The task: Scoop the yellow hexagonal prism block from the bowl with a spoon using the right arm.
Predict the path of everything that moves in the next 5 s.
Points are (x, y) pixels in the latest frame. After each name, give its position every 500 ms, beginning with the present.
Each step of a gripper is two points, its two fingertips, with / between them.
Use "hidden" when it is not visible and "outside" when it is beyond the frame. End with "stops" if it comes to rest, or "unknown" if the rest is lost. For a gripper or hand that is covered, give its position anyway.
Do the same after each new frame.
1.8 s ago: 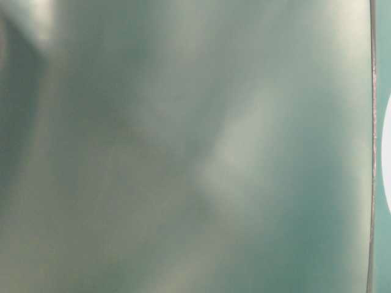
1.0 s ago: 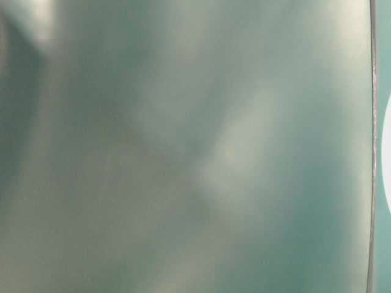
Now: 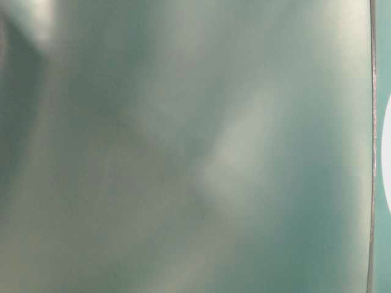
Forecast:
red plastic spoon: hidden hidden hidden hidden hidden hidden hidden (389, 49) (365, 71) (364, 77) (371, 75)
robot's right gripper: outside outside outside outside outside outside outside outside (337, 10)/(329, 27) (333, 46)/(330, 52) (349, 68)/(347, 72)

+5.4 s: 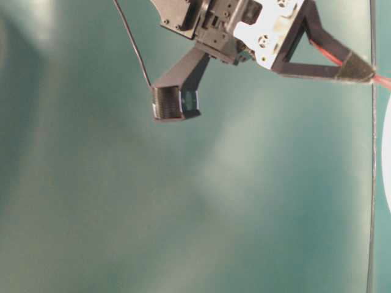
red plastic spoon: (379, 80) (384, 70) (387, 68) hidden (388, 133) (385, 140) (380, 153) (369, 160) (348, 159) (293, 134) (247, 114)
yellow hexagonal prism block: hidden hidden hidden hidden hidden hidden hidden hidden (367, 211) (301, 177) (247, 148)
robot's right gripper: (367, 73)/(362, 75) (375, 66)/(369, 66) outside/(389, 72) outside (388, 138)/(379, 132) (371, 156)/(364, 148) (359, 163)/(354, 154) (345, 164)/(341, 156) (318, 146)/(317, 139) (243, 108)/(249, 106) (221, 79)/(230, 80)

